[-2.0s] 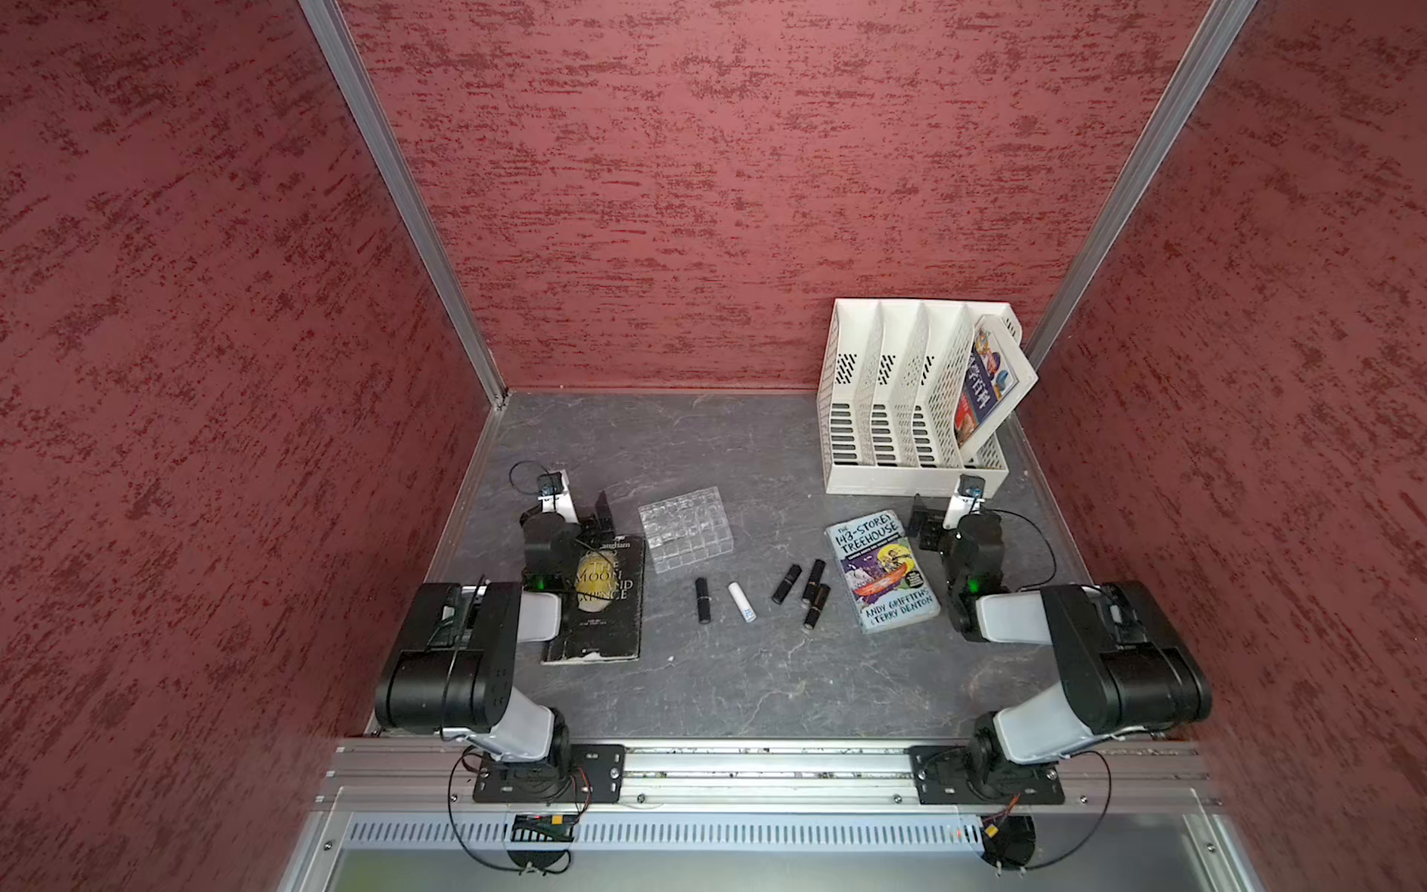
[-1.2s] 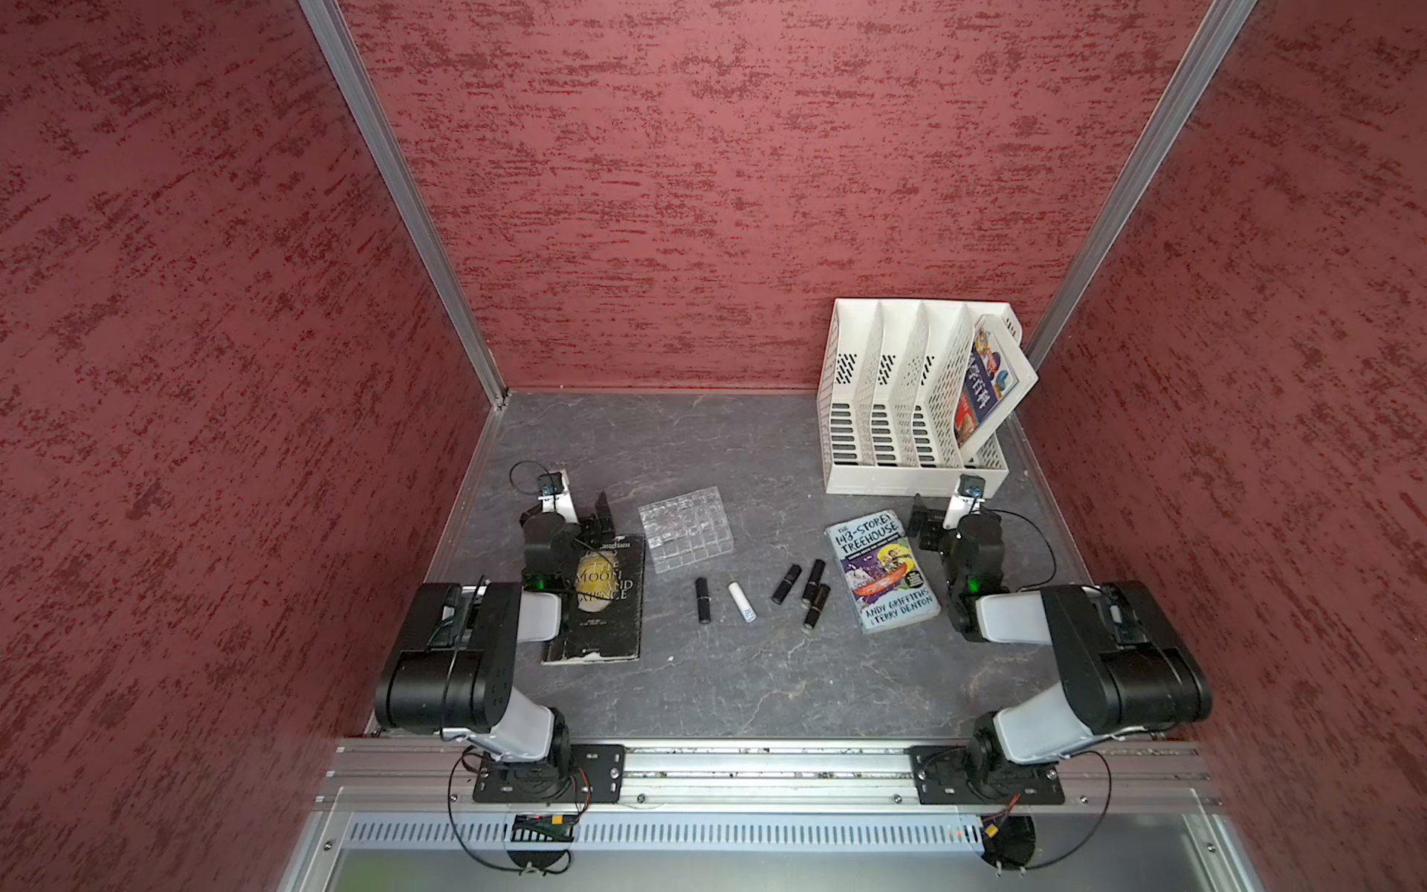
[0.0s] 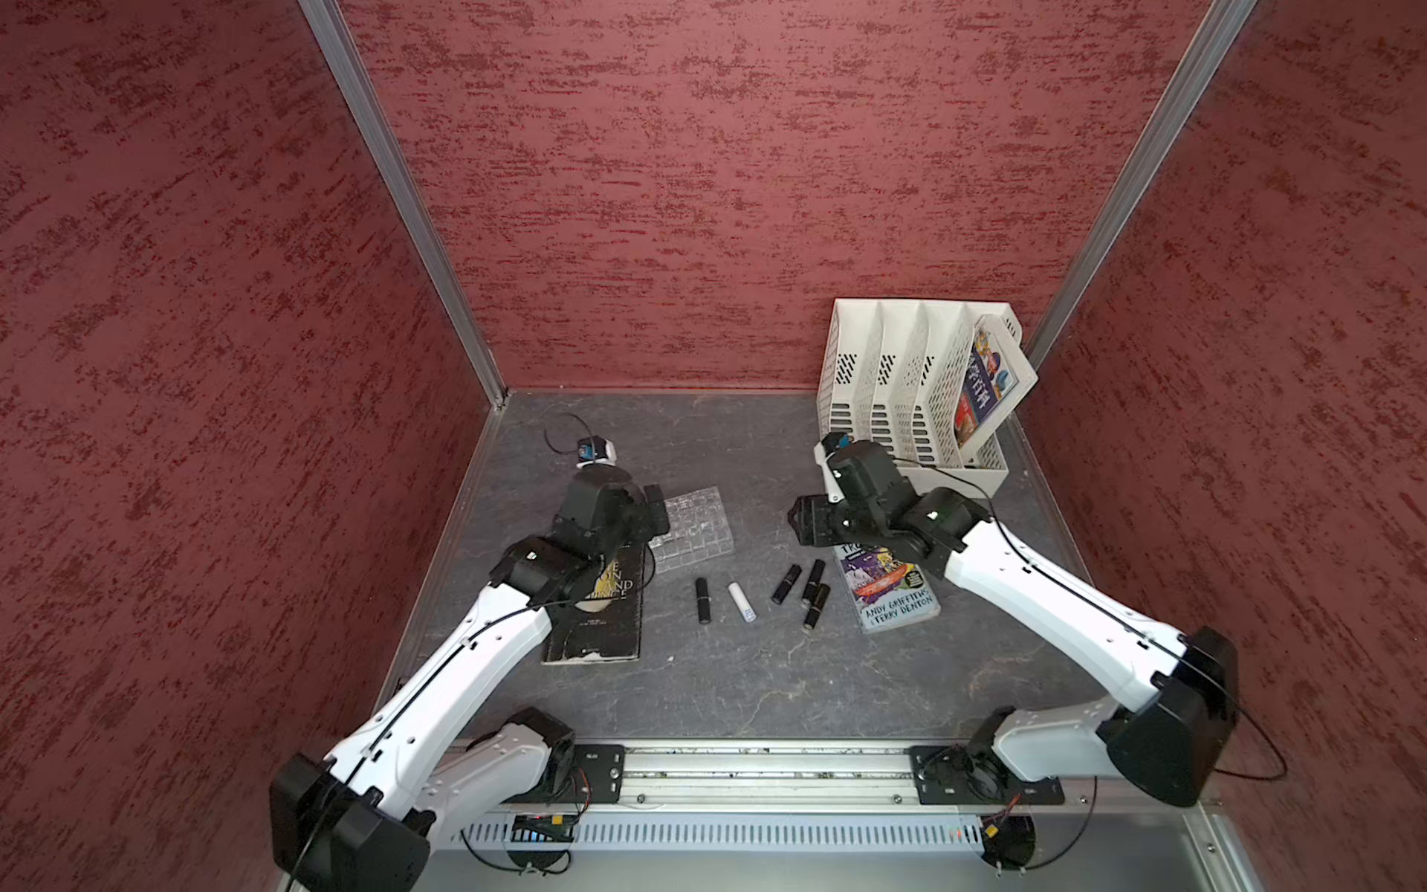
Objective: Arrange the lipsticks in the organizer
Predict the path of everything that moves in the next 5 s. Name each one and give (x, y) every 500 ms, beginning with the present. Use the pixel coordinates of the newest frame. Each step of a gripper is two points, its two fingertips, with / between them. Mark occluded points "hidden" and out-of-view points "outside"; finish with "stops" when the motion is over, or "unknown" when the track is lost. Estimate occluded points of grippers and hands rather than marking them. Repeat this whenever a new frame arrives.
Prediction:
white lipstick: (740, 600) (740, 600) (740, 600) (740, 600) (740, 600) (740, 600) hidden (718, 566) (717, 562) (715, 557) (709, 551)
robot's left gripper: (603, 504)/(658, 494) (664, 561)/(706, 554) (662, 569)/(696, 556) (656, 573)/(683, 558) (660, 570)/(685, 556) (663, 568)/(687, 555) (664, 563)/(689, 550) (695, 552)/(718, 546) stops
robot's right gripper: (791, 517)/(827, 513) (760, 577)/(772, 572) (734, 596)/(754, 586) (728, 604)/(746, 595) (729, 606)/(746, 597) (732, 608)/(747, 599) (741, 607)/(751, 602) (720, 582)/(727, 574) (708, 580)/(715, 571) (714, 567)/(722, 558) (710, 565)/(718, 555)

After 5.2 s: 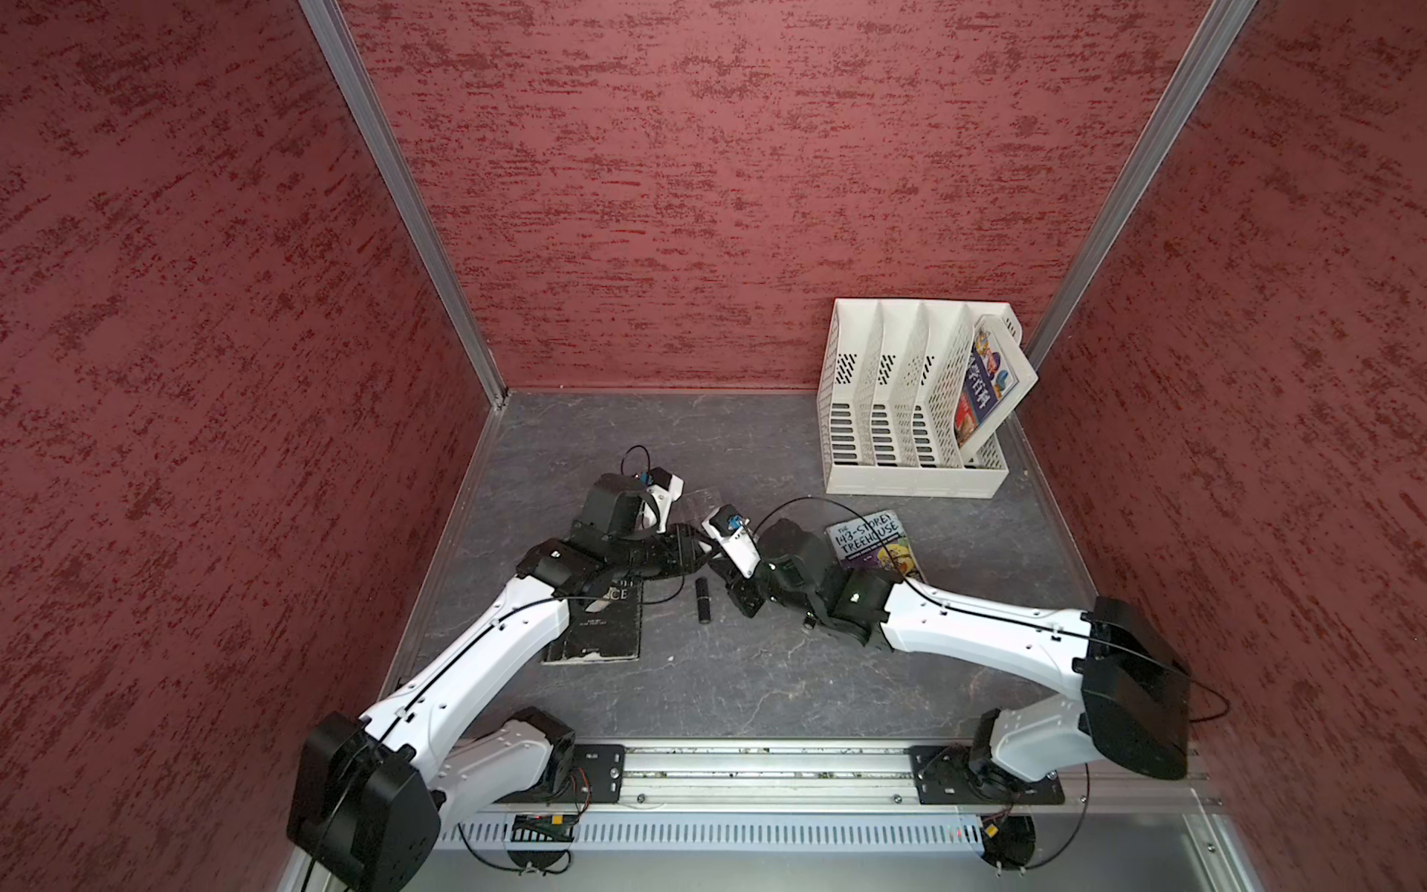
white lipstick: (707, 549) (707, 549) (700, 533) (748, 552) (796, 572) (801, 574) (799, 573) hidden hidden hidden hidden
black lipstick: (702, 600) (702, 600) (702, 600) (682, 601) (662, 602) stops
black lipstick: hidden hidden (785, 582) (800, 587) (815, 592) stops
black lipstick with gold band: (816, 604) (816, 604) (816, 604) (826, 614) (836, 625) (838, 627) (838, 627) hidden hidden hidden hidden
robot's left gripper: (705, 551)/(718, 548) (708, 547)/(716, 545) (690, 519)/(700, 520) (674, 513)/(691, 520) (675, 539)/(695, 539) (691, 545)/(711, 545) (691, 546)/(711, 545) (665, 542)/(685, 530) (699, 576)/(715, 560) stops
robot's right gripper: (710, 564)/(718, 555) (705, 563)/(720, 546) (750, 516)/(773, 505) (765, 525)/(784, 524) (790, 548)/(814, 546) (798, 564)/(818, 562) (792, 570)/(805, 569) (745, 571)/(754, 564) (705, 579)/(710, 567) stops

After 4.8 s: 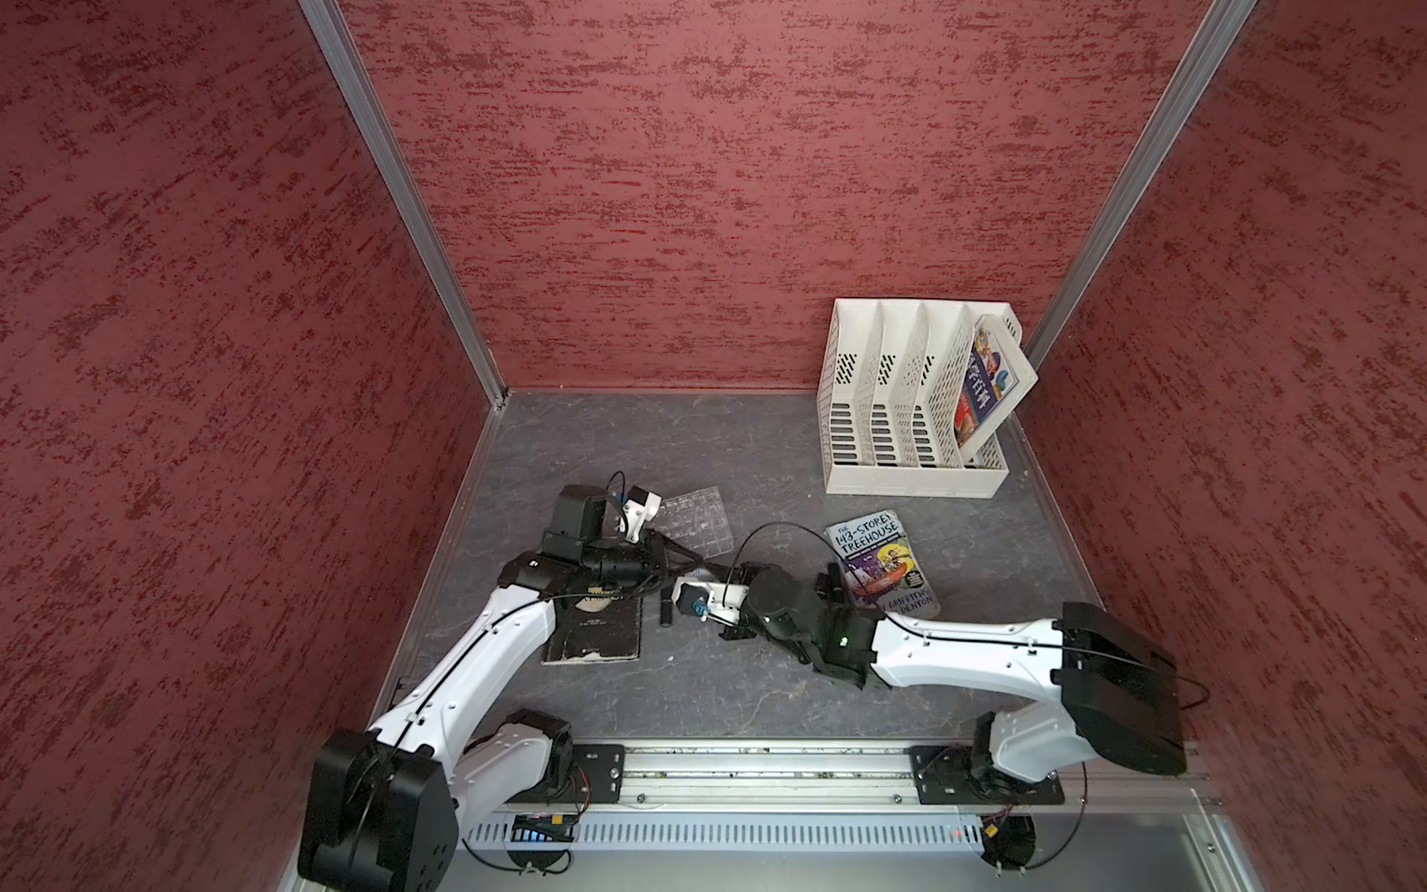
white lipstick: hidden hidden (716, 573) hidden hidden hidden (720, 520) (740, 510) stops
robot's left gripper: (697, 567)/(702, 562) (692, 576)/(704, 567) (666, 574)/(687, 564) (698, 582)/(728, 584) (711, 575)/(737, 581) (724, 587)/(734, 591) (718, 531)/(726, 528) (744, 519)/(748, 514) (756, 516)/(760, 513) (754, 521)/(759, 520) (715, 521)/(731, 510)
robot's right gripper: (701, 583)/(706, 567) (702, 576)/(707, 562) (715, 536)/(734, 526) (760, 539)/(781, 542) (767, 546)/(788, 550) (767, 548)/(787, 552) (772, 534)/(789, 543) (754, 509)/(768, 511) (743, 482)/(754, 482) (741, 499)/(749, 499) (736, 503)/(742, 502)

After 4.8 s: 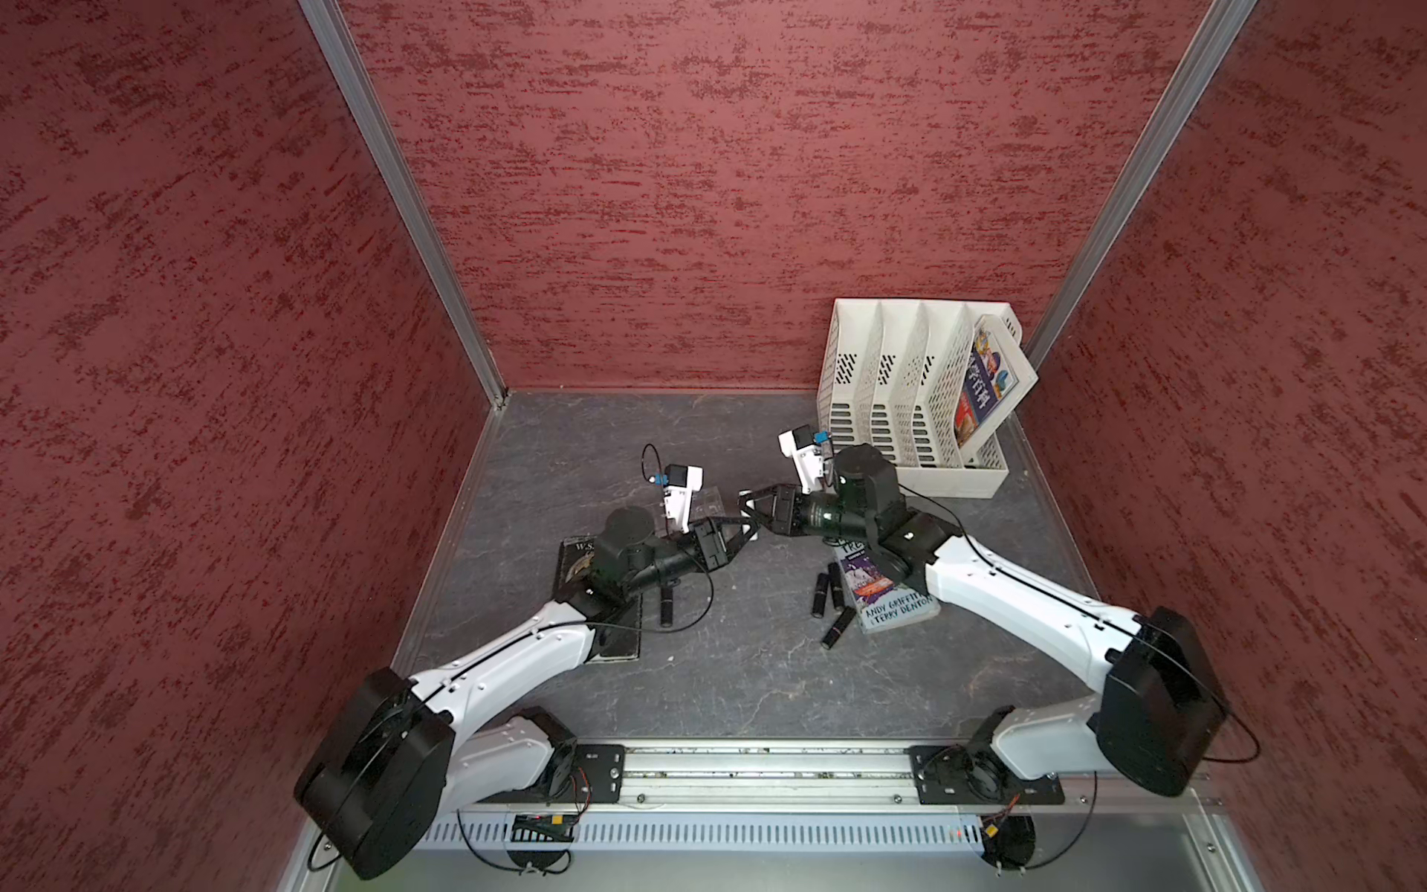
robot's left gripper: (750, 526)/(758, 524) (688, 502)/(703, 485) (692, 565)/(706, 551) (699, 568)/(708, 561) (702, 567)/(708, 563) (694, 547)/(700, 542) (709, 526)/(714, 524) (722, 505)/(726, 504) (731, 508)/(734, 506) (700, 513)/(715, 499) (575, 558)/(606, 536)
robot's right gripper: (737, 503)/(743, 504) (701, 552)/(708, 542) (694, 570)/(700, 557) (699, 575)/(704, 562) (702, 575)/(707, 563) (701, 577)/(717, 545) (773, 502)/(796, 507) (752, 504)/(765, 520) (744, 487)/(750, 500) (740, 480)/(744, 487) (652, 490)/(662, 489)

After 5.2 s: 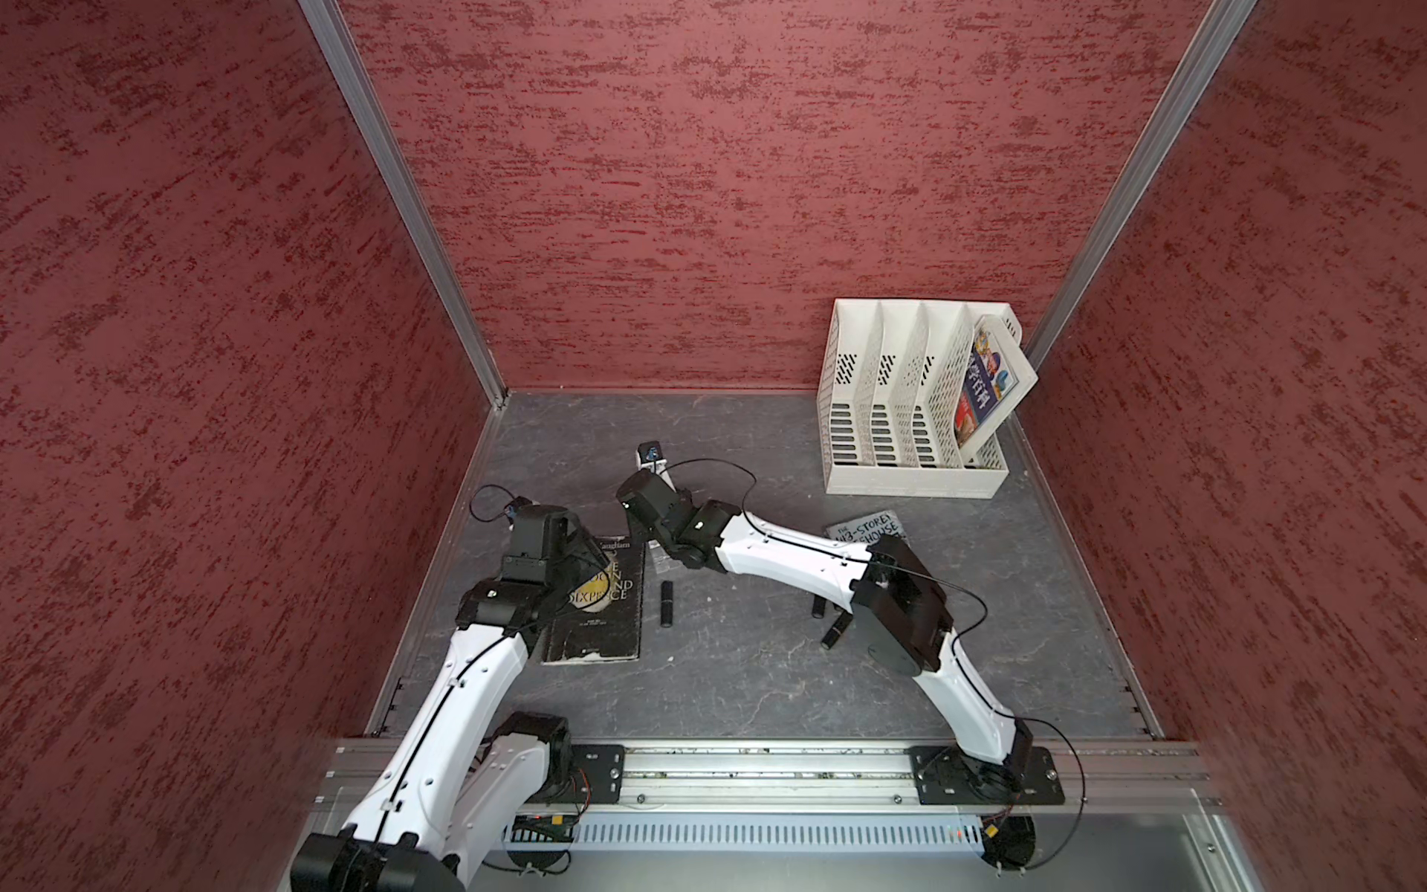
black lipstick: (667, 602) (667, 602) (667, 602) (667, 602) (667, 602) (667, 602) (667, 602) (677, 595) (716, 562) stops
clear plastic organizer: (687, 529) (687, 529) (687, 529) (687, 529) (687, 529) (718, 530) stops
robot's left gripper: (565, 565)/(596, 543) (571, 572)/(602, 551) (574, 573)/(604, 553) (575, 573)/(605, 553) (610, 586)/(641, 573) (645, 614)/(679, 607) (651, 612)/(675, 609) (675, 599)/(685, 599) (716, 565)/(726, 569) (716, 562)/(725, 566) (703, 550)/(735, 562)
robot's right gripper: (646, 498)/(656, 495) (646, 492)/(656, 489) (640, 481)/(650, 479) (641, 487)/(651, 485) (636, 495)/(662, 490) (712, 476)/(739, 478) (723, 510)/(750, 511) (721, 525)/(748, 526) (707, 530)/(728, 535) stops

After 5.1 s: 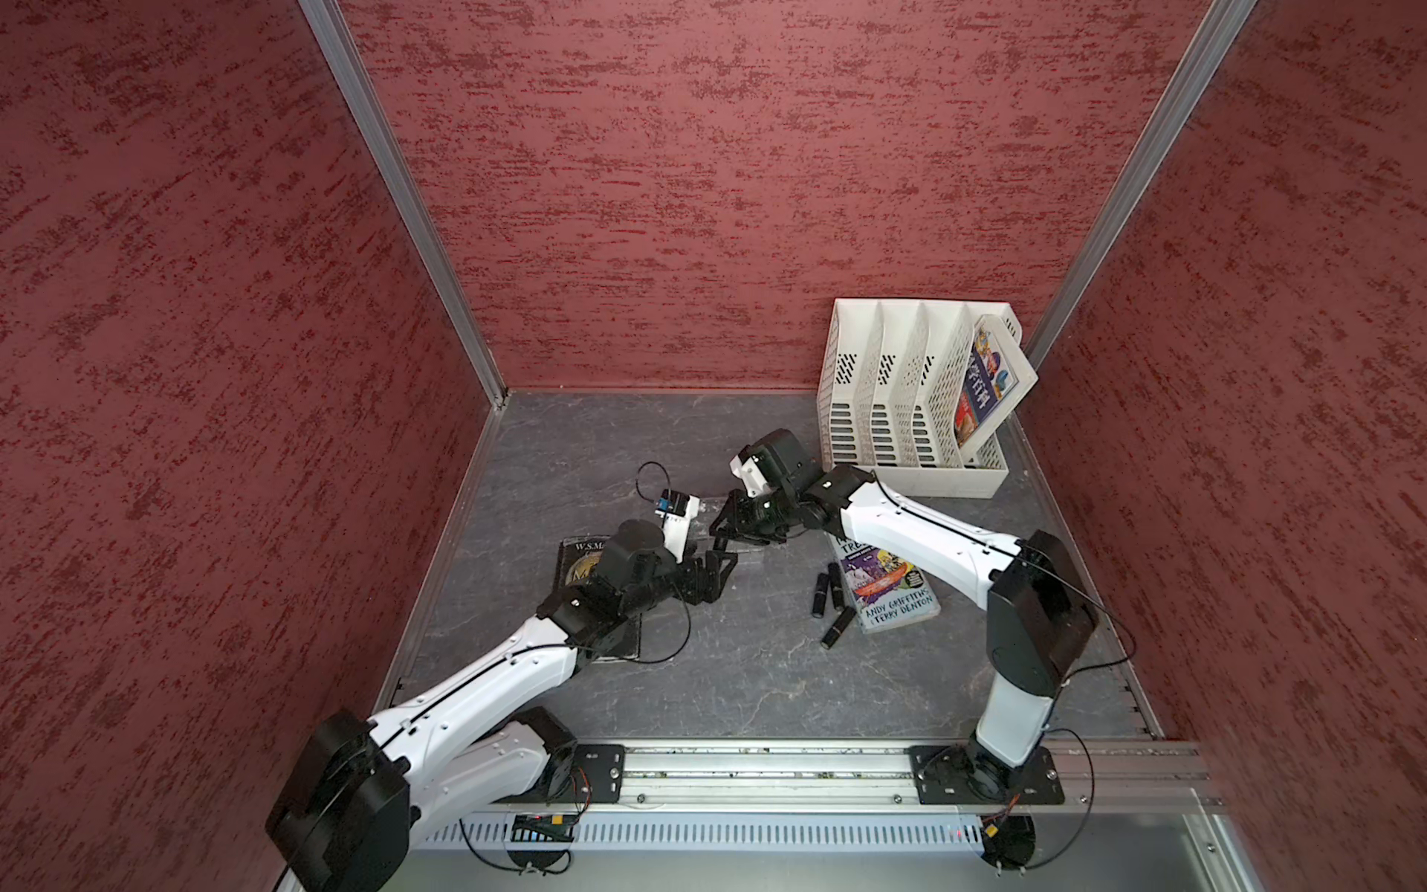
black lipstick: (718, 551) hidden hidden hidden hidden hidden (702, 504) stops
robot's left gripper: (696, 545)/(735, 557) (612, 549)/(648, 534) (618, 559)/(651, 543) (620, 560)/(652, 545) (621, 560)/(653, 545) (626, 562)/(660, 547) (747, 575)/(782, 588) (800, 591)/(832, 604) (803, 600)/(833, 613) (805, 599)/(828, 609) (801, 599)/(814, 606)
robot's right gripper: (713, 530)/(722, 532) (689, 479)/(700, 476) (690, 477)/(700, 475) (693, 471)/(704, 470) (697, 472)/(707, 470) (696, 482)/(722, 478) (811, 488)/(836, 494) (856, 544)/(875, 550) stops

